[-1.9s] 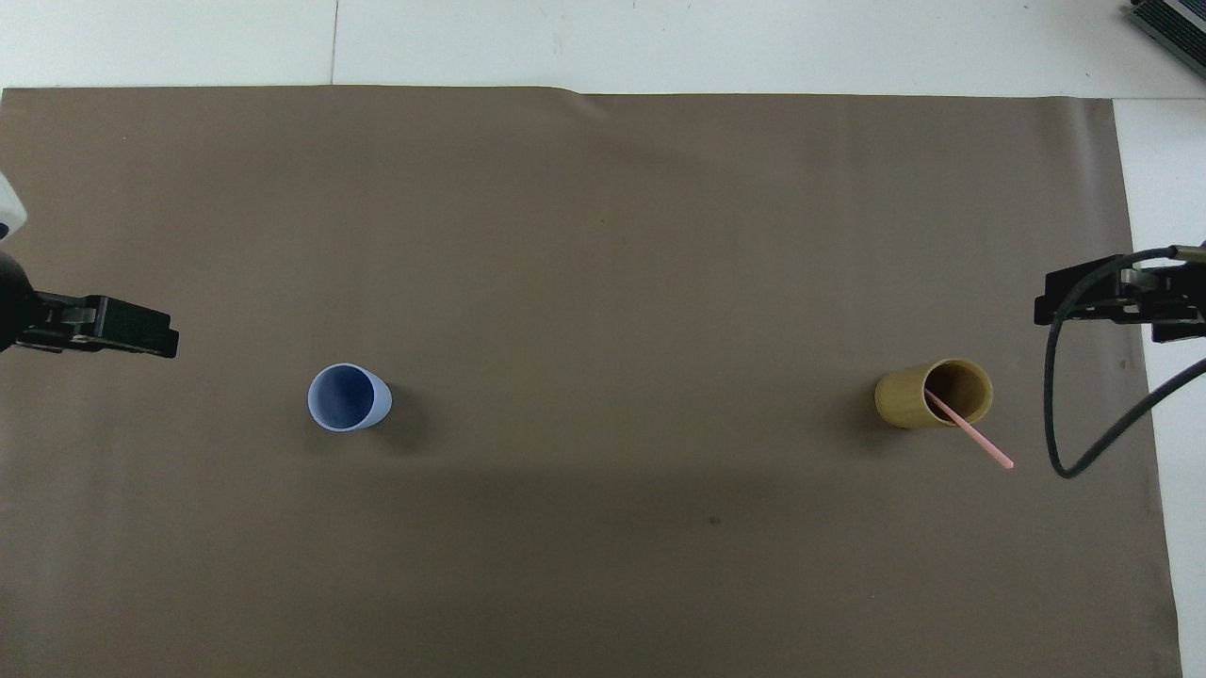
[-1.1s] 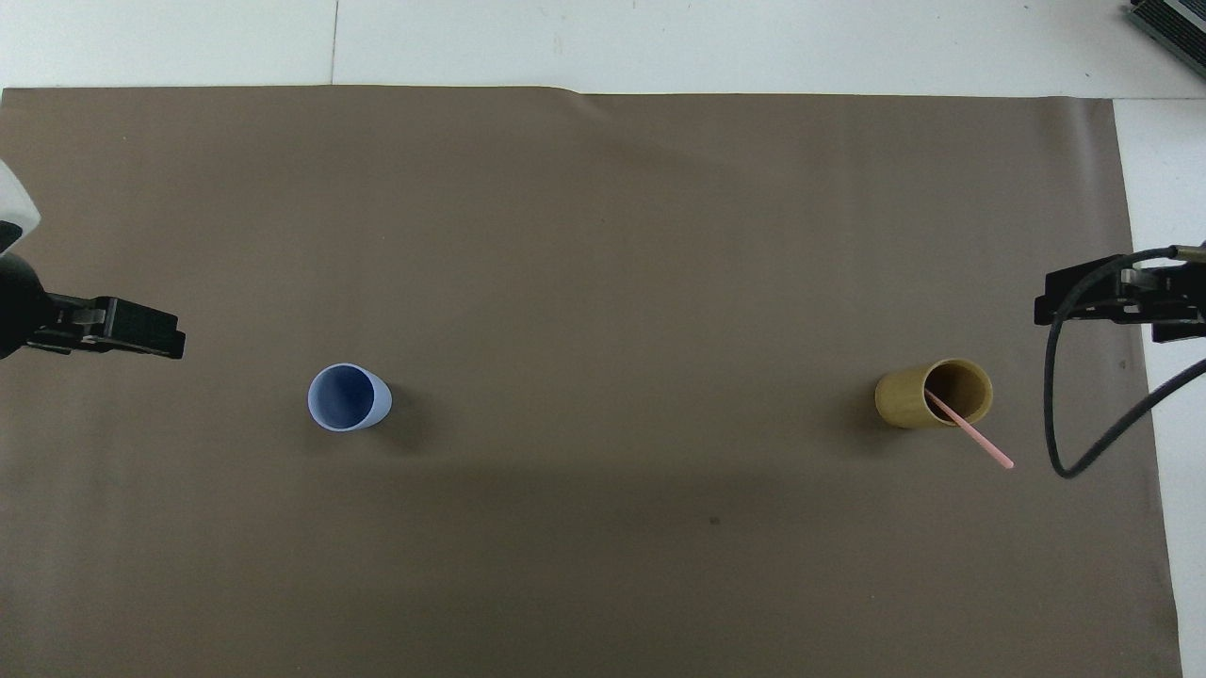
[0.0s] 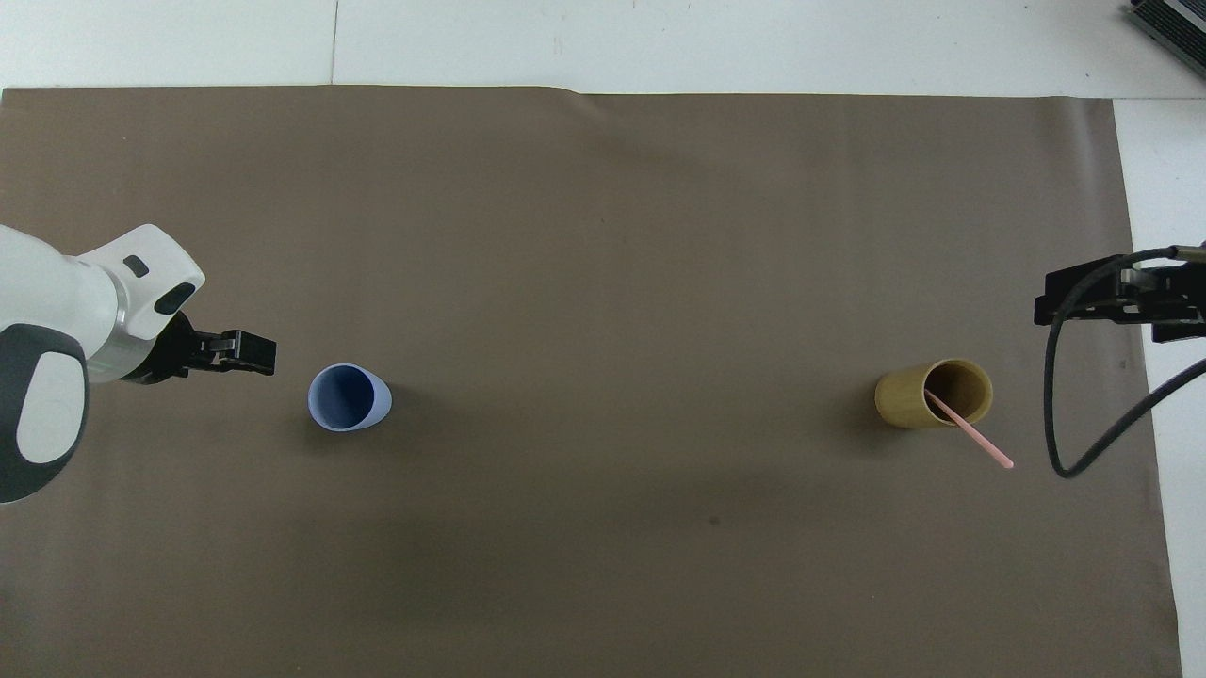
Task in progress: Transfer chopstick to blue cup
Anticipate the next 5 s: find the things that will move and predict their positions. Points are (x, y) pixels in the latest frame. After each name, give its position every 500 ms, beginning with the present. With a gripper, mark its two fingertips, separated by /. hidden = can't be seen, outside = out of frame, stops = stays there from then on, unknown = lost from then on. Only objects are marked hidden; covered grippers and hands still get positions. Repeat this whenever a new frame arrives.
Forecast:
blue cup: (349, 397) (349, 397) (349, 398) (346, 392) (363, 365) (470, 337) (581, 333) (600, 345) (602, 352) stops
robot's left gripper: (263, 359)/(182, 362) (328, 383)/(254, 387) (340, 402)/(273, 405) (309, 394)/(304, 394) (316, 365)/(313, 365) (443, 327)/(440, 327) (554, 331)/(551, 332) (571, 350)/(568, 350) (589, 353)/(554, 358) (556, 311)/(478, 328) (365, 280)/(275, 296)
robot's right gripper: (1156, 327)/(1045, 311) (1156, 327)/(1045, 311) (1156, 327)/(1045, 311) (1156, 327)/(1045, 311) (1156, 327)/(1045, 311) (1156, 327)/(1045, 311) (1156, 328)/(1045, 312) (1160, 336)/(1048, 321) (1178, 378)/(1070, 366) (1097, 404)/(1006, 401) (1031, 434)/(970, 440)

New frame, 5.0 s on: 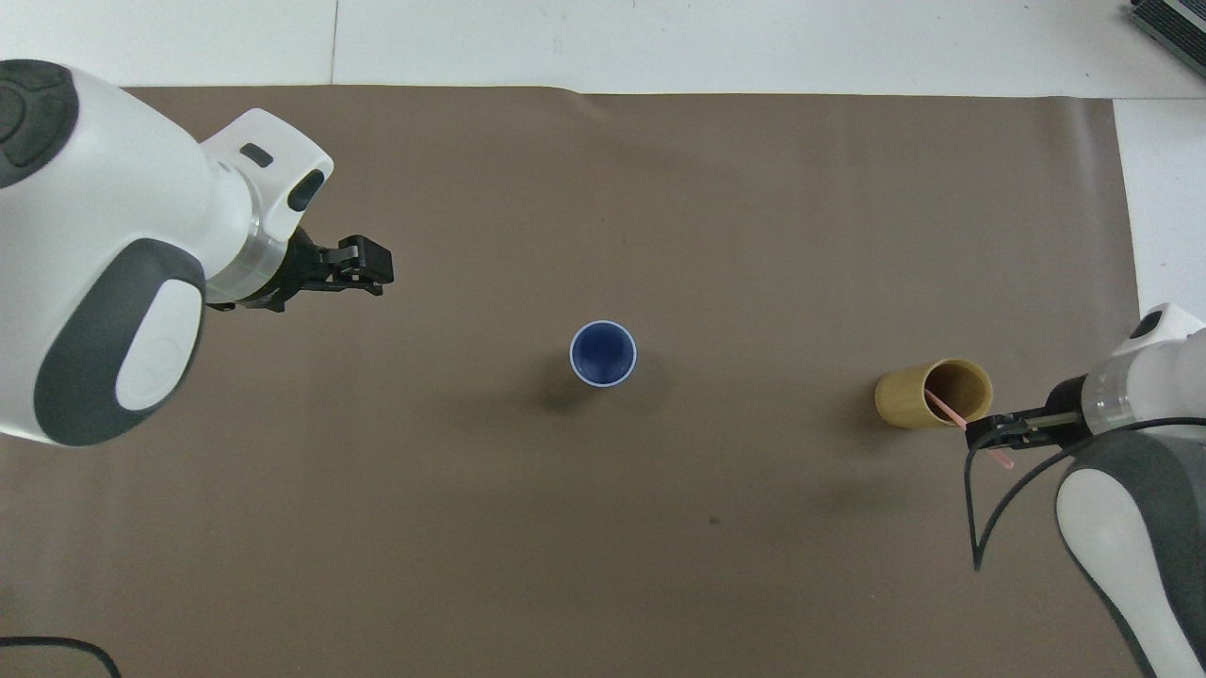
pink chopstick: (961, 422) (961, 421) (967, 416) (1038, 413) (931, 418) (766, 417) (654, 401) (609, 380) (607, 366) (607, 368) (607, 382)
robot's left gripper: (370, 280)/(280, 296) (203, 290)/(108, 293) (107, 324)/outside (106, 332)/outside stops
robot's right gripper: (1032, 433)/(971, 439) (1000, 449)/(973, 455) (1001, 443)/(994, 444) (1095, 452)/(1086, 453) (993, 458)/(984, 456) (775, 450)/(767, 444) (643, 423)/(637, 415) (606, 402)/(601, 394) (612, 385)/(607, 378) (619, 385)/(609, 371) (672, 377)/(620, 313)

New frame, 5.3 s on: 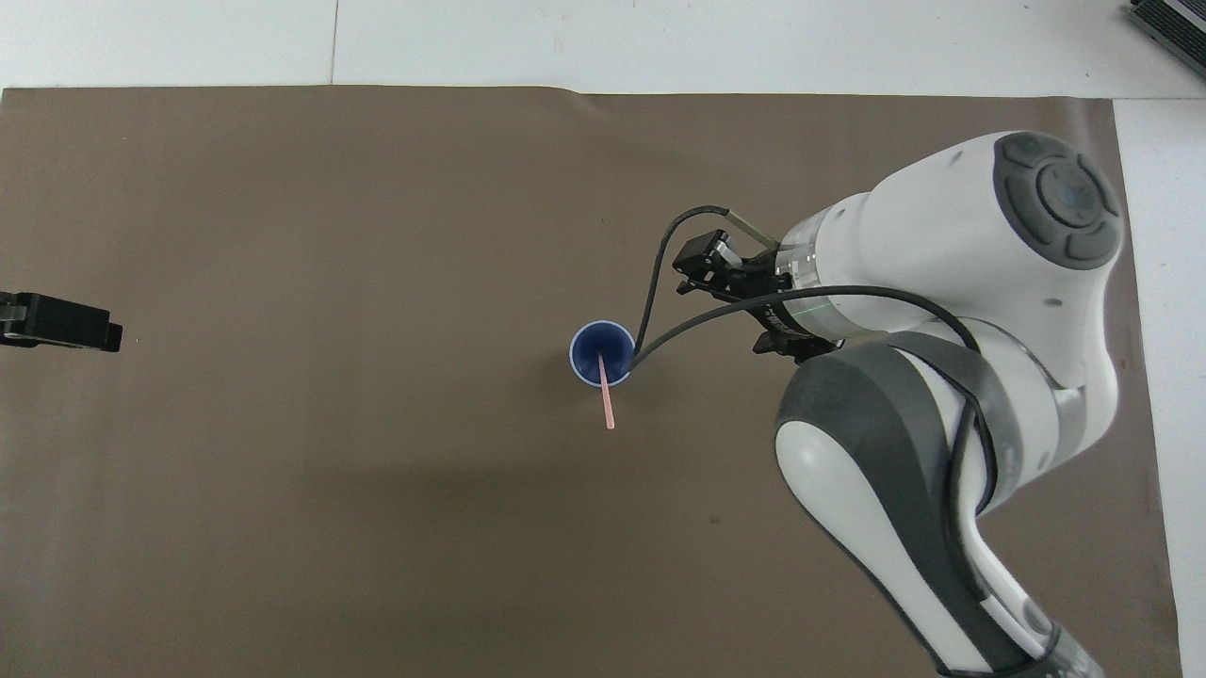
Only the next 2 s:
robot's right gripper: (756, 341)/(687, 287) (917, 339)/(823, 315) (961, 331)/(864, 315) (1080, 350)/(973, 336) (1110, 345)/(999, 336)

